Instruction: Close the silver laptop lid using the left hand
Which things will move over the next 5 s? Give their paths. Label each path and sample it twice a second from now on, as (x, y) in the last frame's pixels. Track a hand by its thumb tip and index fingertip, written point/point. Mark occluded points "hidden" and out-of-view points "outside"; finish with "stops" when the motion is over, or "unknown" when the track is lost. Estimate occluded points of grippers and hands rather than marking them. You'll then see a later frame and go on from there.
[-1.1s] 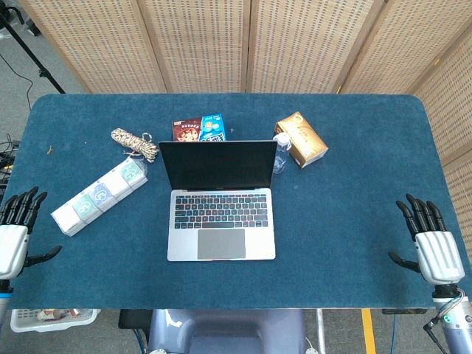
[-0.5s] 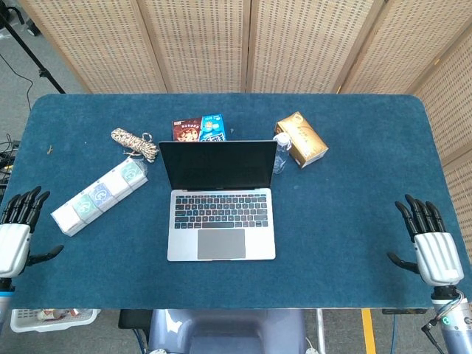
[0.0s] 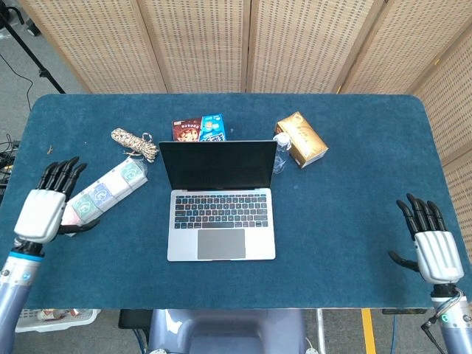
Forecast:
silver laptop: (220, 200) (220, 200) (220, 200) (220, 201) (221, 206) (220, 215) (220, 223) stops
left robot hand: (100, 221)/(86, 164) (161, 182)/(153, 134) (212, 161)/(206, 123) (222, 169)/(214, 139) (223, 173)/(212, 150) (219, 186)/(207, 167) (215, 209)/(205, 191) (214, 230)/(205, 214) (215, 242)/(207, 227) (213, 245)/(207, 222) (178, 228)/(175, 176)

